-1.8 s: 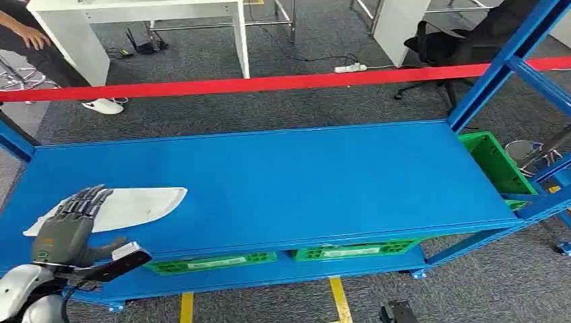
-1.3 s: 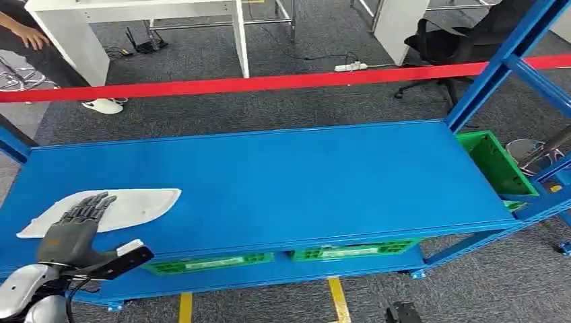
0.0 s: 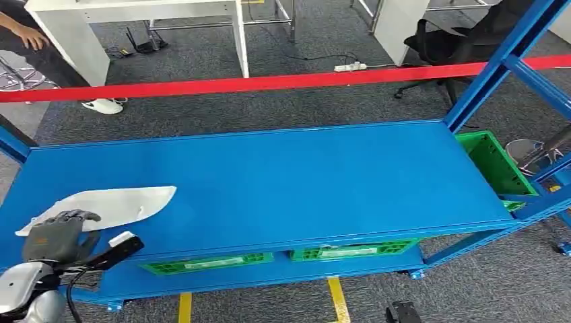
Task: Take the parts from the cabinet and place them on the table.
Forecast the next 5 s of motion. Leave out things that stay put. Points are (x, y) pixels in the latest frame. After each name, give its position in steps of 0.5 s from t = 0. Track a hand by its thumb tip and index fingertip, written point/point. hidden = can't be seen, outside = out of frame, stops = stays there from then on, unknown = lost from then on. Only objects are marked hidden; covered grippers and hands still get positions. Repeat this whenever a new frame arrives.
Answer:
white curved plastic cover: (100, 209) (99, 203) (107, 201) (122, 203) (119, 206) (121, 209) (137, 209) (157, 206) (168, 201) (167, 195) (166, 191)
left robot hand: (96, 232)/(100, 219) (99, 227)/(103, 217) (108, 228)/(112, 218) (121, 234)/(125, 224) (120, 239)/(124, 227) (128, 243)/(128, 231) (143, 242)/(141, 233) (158, 239)/(152, 231) (170, 236)/(155, 227) (177, 231)/(155, 222) (181, 228)/(157, 221)
bystander's hand: (49, 43)/(42, 48) (49, 43)/(42, 48) (48, 43)/(41, 49) (46, 49)/(40, 55) (50, 47)/(43, 53) (33, 48)/(27, 53) outside outside outside outside outside

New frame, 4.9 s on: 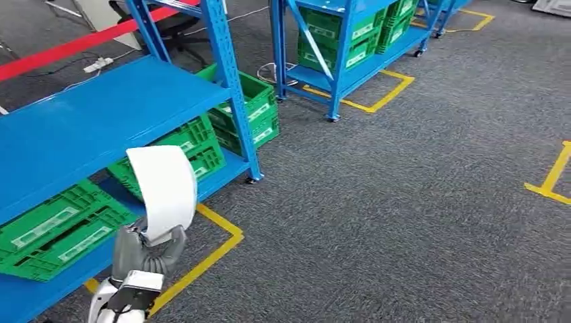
white curved plastic cover: (164, 192) (173, 190) (179, 188) (177, 189) (175, 190) (174, 190) (173, 191) (173, 191) (171, 192) (166, 192) (166, 193)
left robot hand: (179, 228)/(156, 221) (188, 226)/(162, 220) (194, 225)/(166, 220) (192, 225)/(165, 220) (191, 226)/(165, 220) (189, 226)/(164, 220) (188, 227)/(163, 220) (187, 228)/(162, 220) (186, 228)/(161, 220) stops

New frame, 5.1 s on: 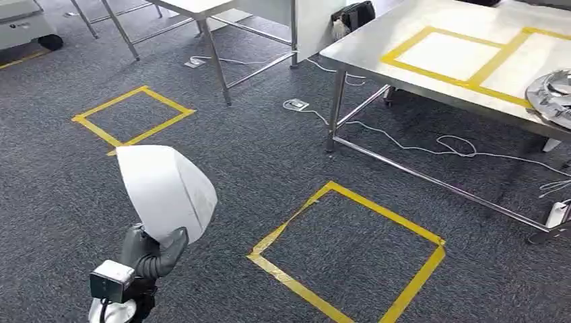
white curved plastic cover: (167, 193) (166, 193) (165, 193) (165, 194) (167, 195) (165, 195) (170, 190) (170, 182) (171, 181) (174, 180) (186, 177)
left robot hand: (183, 230)/(158, 222) (182, 231)/(157, 222) (180, 231)/(156, 222) (180, 231)/(156, 222) (183, 233)/(158, 224) (179, 232)/(156, 223) (181, 228)/(157, 218) (179, 221)/(155, 211) (180, 220)/(156, 209) (182, 219)/(158, 207) (190, 215)/(166, 203)

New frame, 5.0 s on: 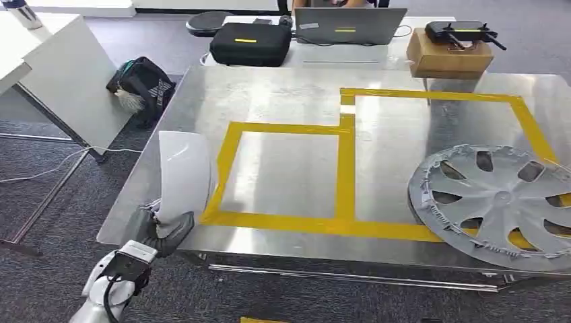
white curved plastic cover: (186, 177) (204, 177) (259, 168) (284, 171) (289, 177) (291, 184) (293, 190) (275, 195) (270, 187) (291, 167) (320, 148)
left robot hand: (190, 215)/(166, 203) (196, 213)/(179, 197) (242, 197)/(243, 186) (269, 193)/(276, 182) (259, 202)/(259, 179) (241, 215)/(232, 176) (222, 227)/(204, 173) (185, 230)/(164, 179) (114, 247)/(89, 206) (71, 265)/(45, 241) (68, 275)/(45, 266)

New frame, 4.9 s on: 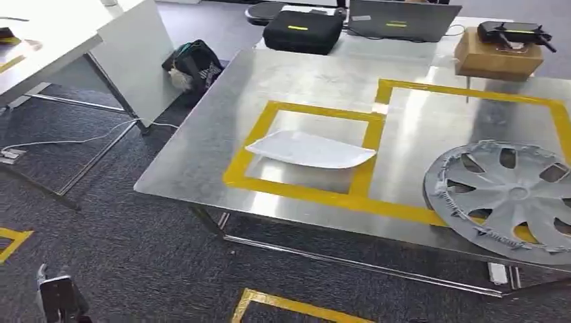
white curved plastic cover: (310, 150) (360, 140) (425, 138) (496, 147) (540, 161) (566, 173) hidden hidden hidden hidden hidden

